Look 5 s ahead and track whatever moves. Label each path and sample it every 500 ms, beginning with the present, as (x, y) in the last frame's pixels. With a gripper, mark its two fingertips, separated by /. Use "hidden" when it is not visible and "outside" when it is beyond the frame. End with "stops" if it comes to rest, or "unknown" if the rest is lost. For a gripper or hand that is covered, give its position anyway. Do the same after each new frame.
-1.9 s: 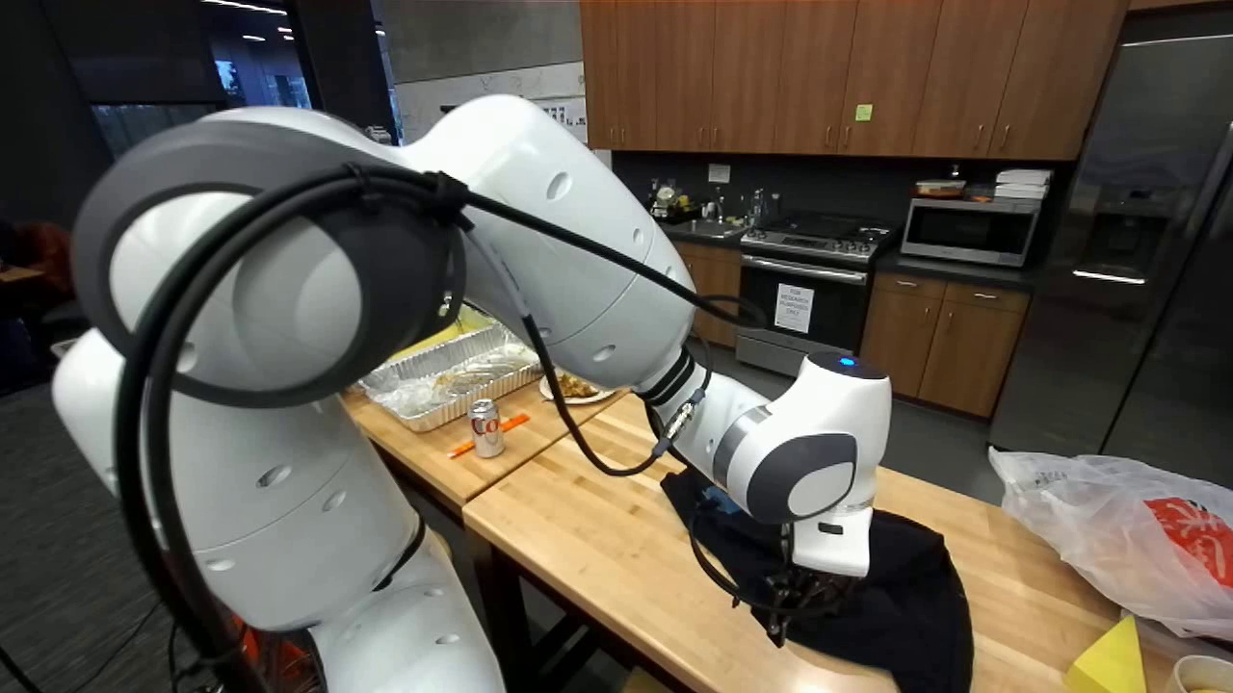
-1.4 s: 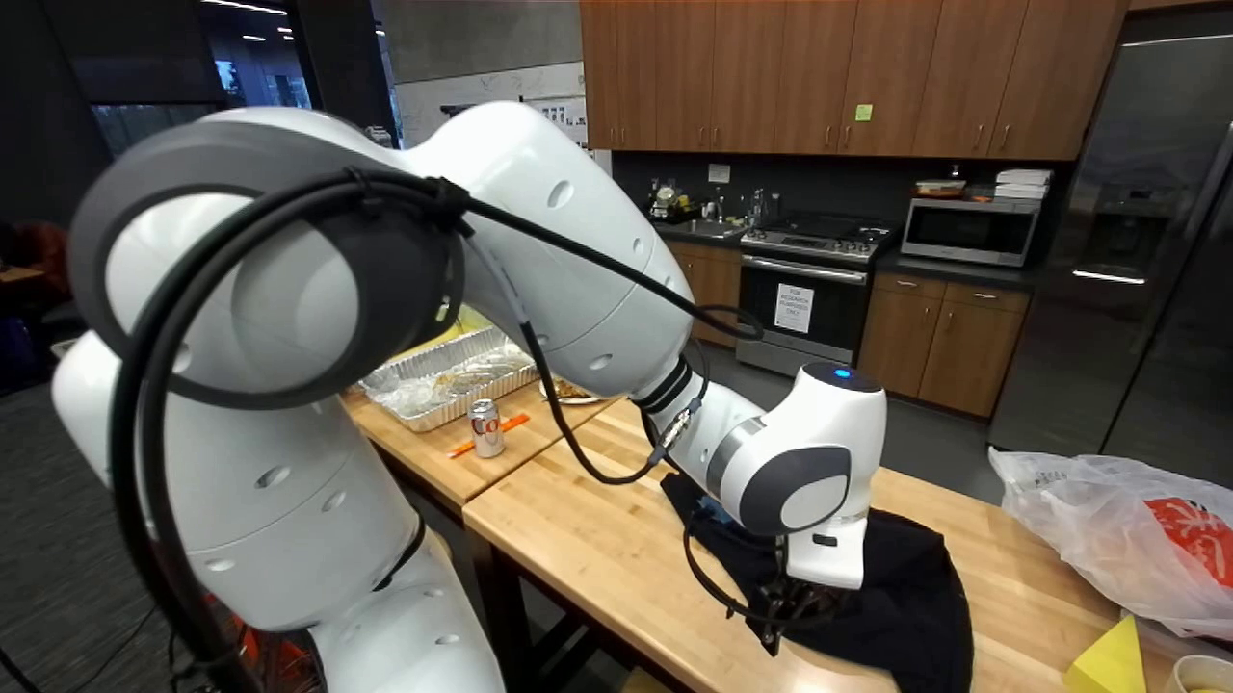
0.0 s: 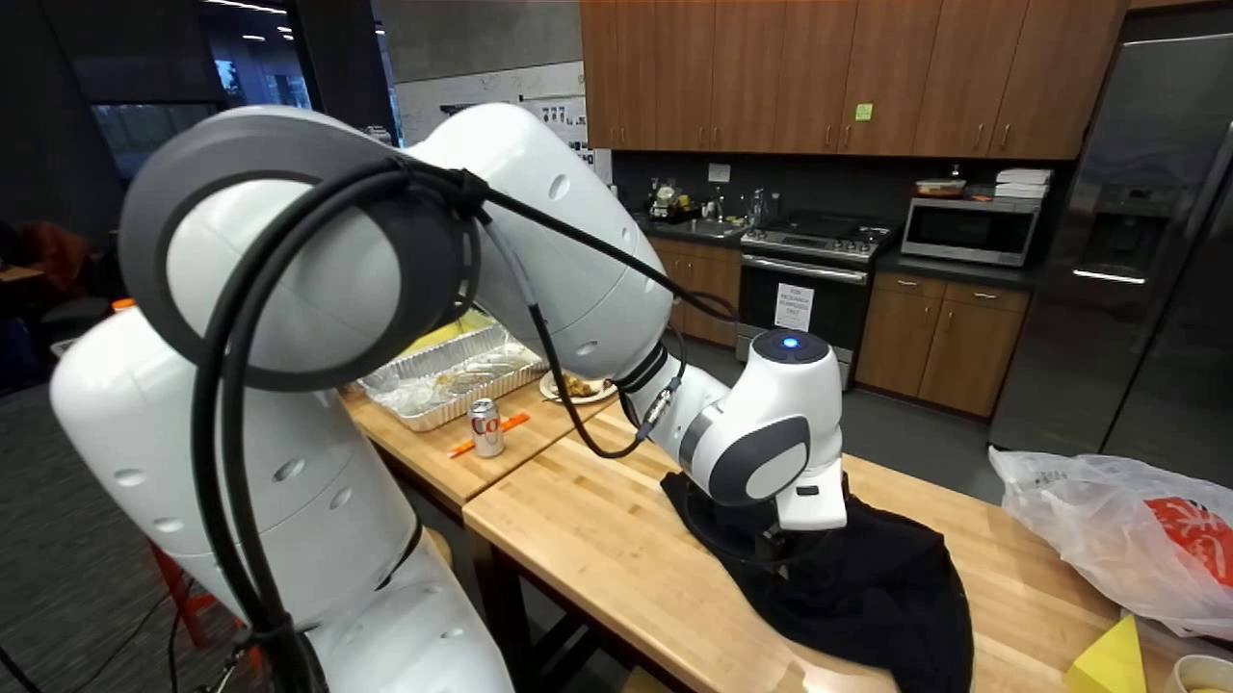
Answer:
gripper: (788, 575)/(828, 533) (807, 561)/(849, 520) (811, 534)/(838, 489) (849, 512)/(852, 463) (855, 516)/(846, 470) (845, 532)/(832, 490) (830, 534)/(816, 495) (825, 532)/(818, 511) (844, 490)/(844, 488) (908, 477)/(909, 475) (975, 481)/(977, 479)

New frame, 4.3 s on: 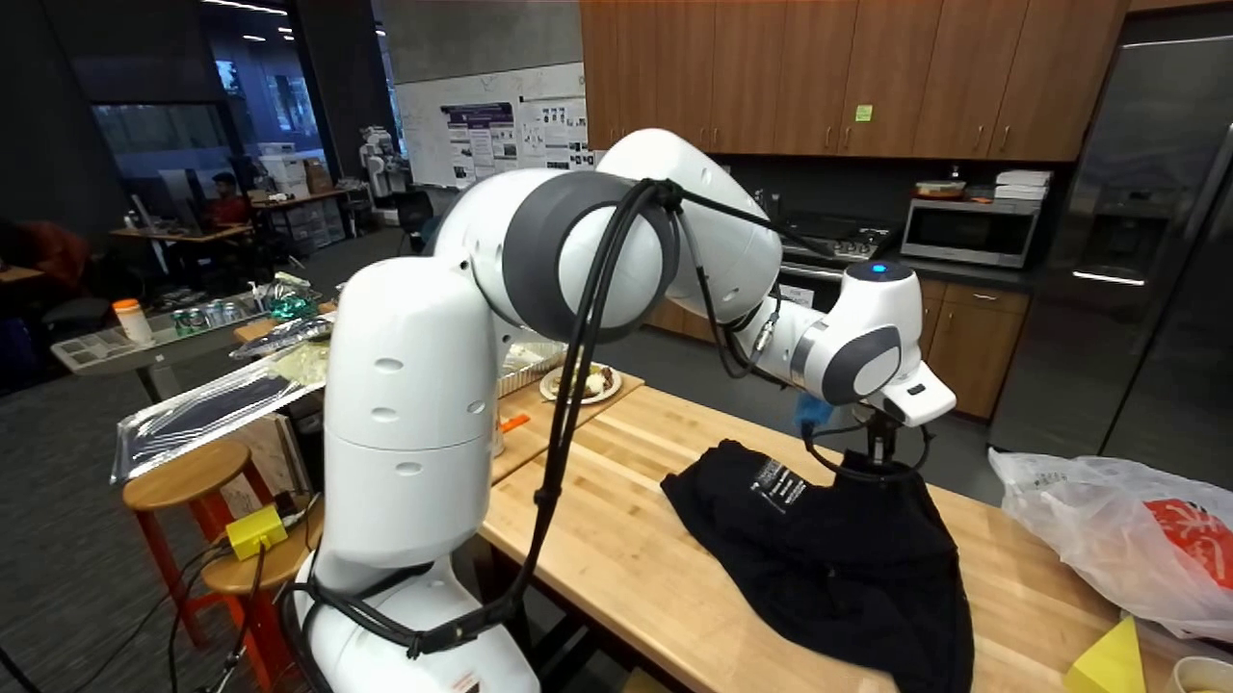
black printed sweatshirt: (842, 554) (851, 554) (857, 562) (863, 570) stops
gripper: (884, 477)/(885, 475) (953, 479)/(955, 477) (1027, 496)/(1030, 494) (1091, 559)/(1099, 554) (1086, 538)/(1124, 513) (958, 459)/(992, 416) (853, 482)/(875, 441) (802, 519)/(818, 476) (782, 526)/(794, 481) (780, 548)/(792, 504) (783, 554)/(794, 510)

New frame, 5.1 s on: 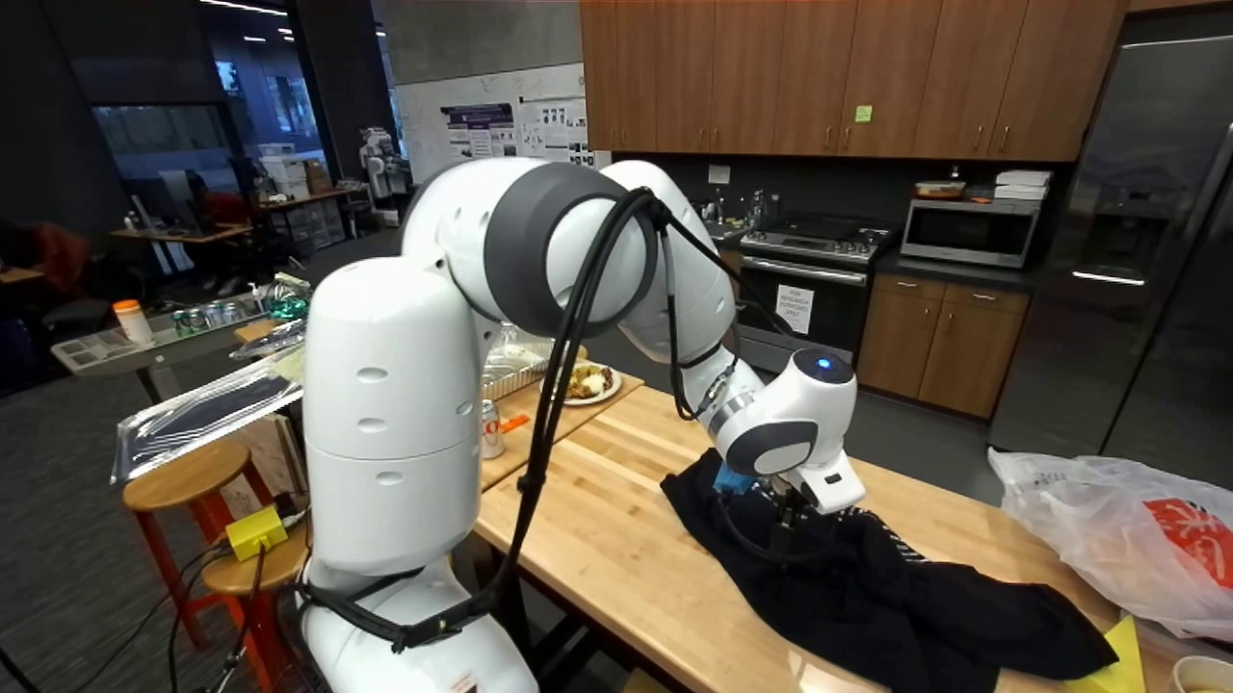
gripper: (781, 553)/(792, 509) (780, 560)/(790, 517) (789, 556)/(794, 535) (813, 519)/(814, 516) (844, 479)/(845, 476) (863, 435)/(865, 433) (882, 421)/(884, 419) (921, 437)/(925, 435) (931, 473)/(962, 465) (913, 452)/(950, 424) (861, 462)/(876, 425)

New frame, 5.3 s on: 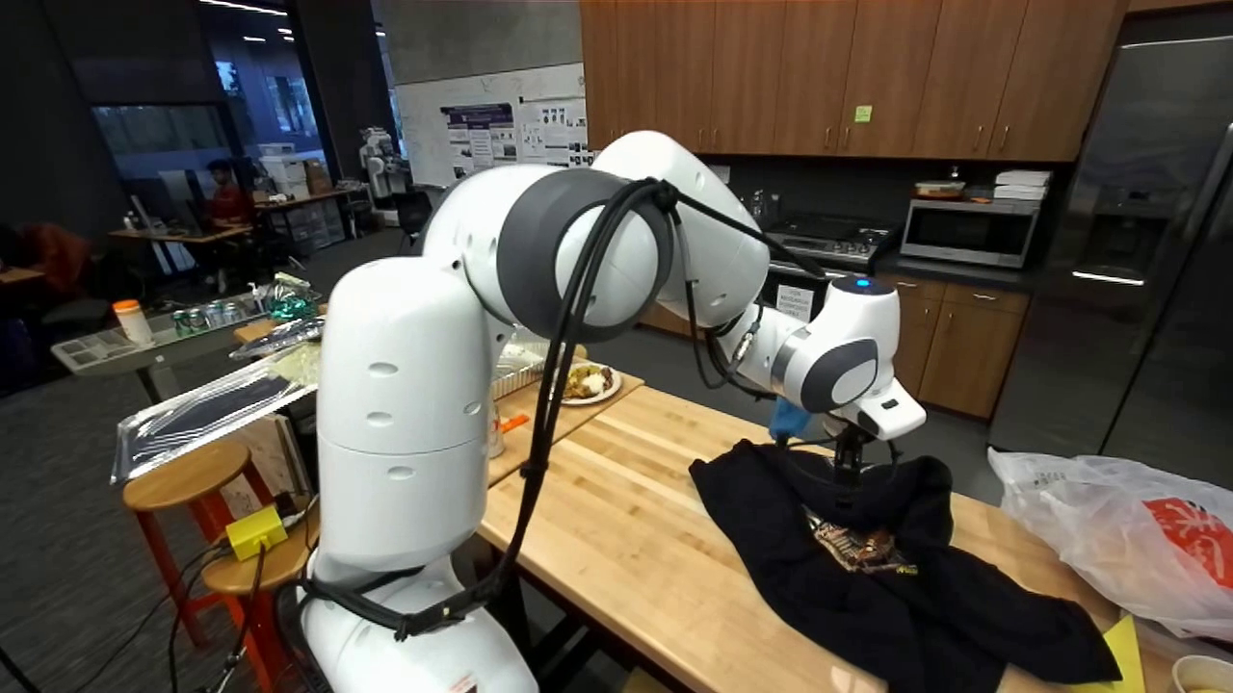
gripper: (846, 506)/(850, 466) (841, 514)/(843, 472) (849, 512)/(850, 470) (854, 498)/(856, 455) (860, 503)/(859, 462) (866, 513)/(863, 472) (870, 523)/(866, 484) (866, 507)/(860, 469) (861, 507)/(855, 469) (866, 506)/(861, 480) (866, 486)/(866, 483)

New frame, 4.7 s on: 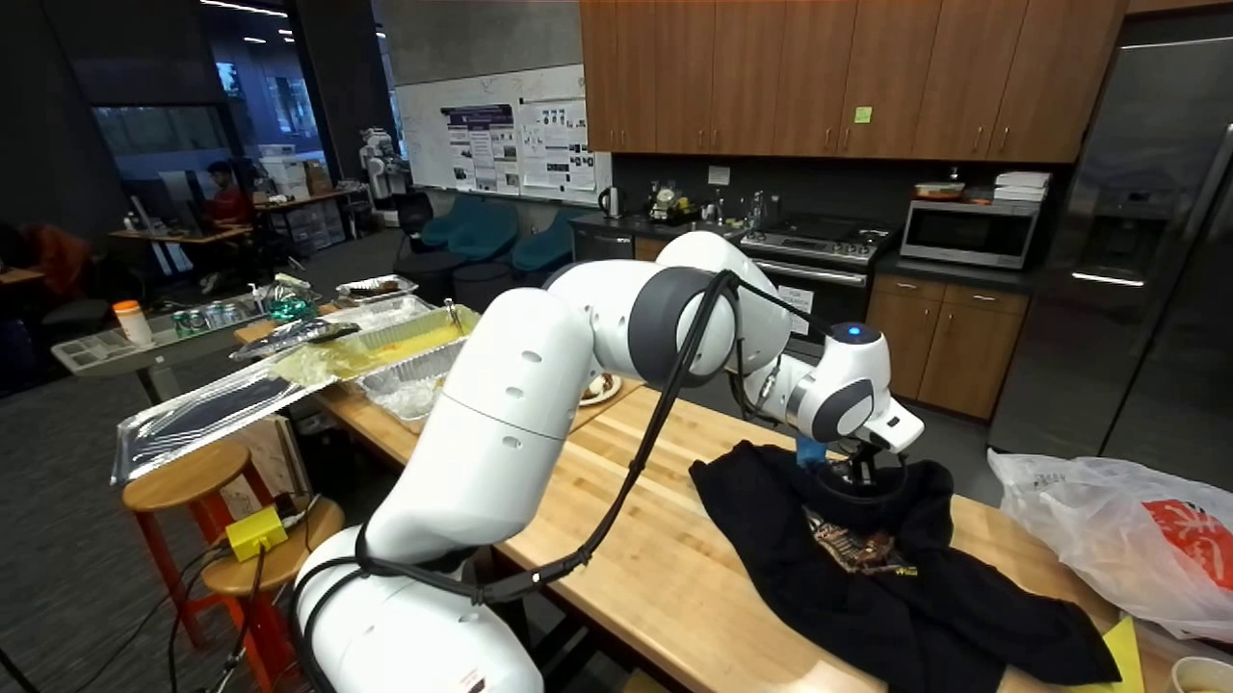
gripper: (867, 497)/(863, 481) (867, 482)/(866, 478) (871, 459)/(864, 435) (870, 485)/(859, 444) (868, 491)/(857, 450) (861, 513)/(849, 472) (861, 526)/(847, 486) (864, 530)/(852, 499) (859, 520)/(857, 514) (863, 492)/(863, 490) (871, 440)/(871, 438)

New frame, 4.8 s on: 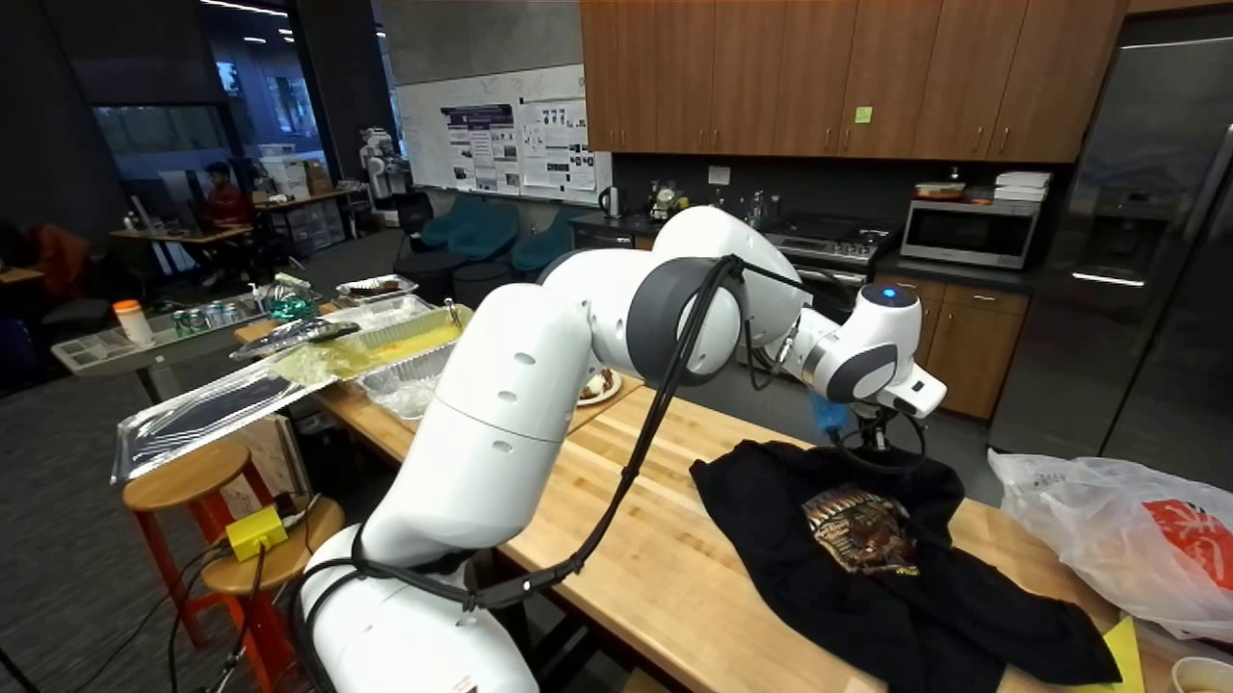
gripper: (868, 456)/(867, 455) (875, 431)/(874, 429) (888, 422)/(888, 421) (899, 403)/(899, 402) (883, 441)/(886, 426) (873, 453)/(876, 425) (850, 440)/(848, 410) (836, 471)/(832, 443) (838, 479)/(833, 449) (828, 461)/(829, 431) (794, 445)/(810, 418)

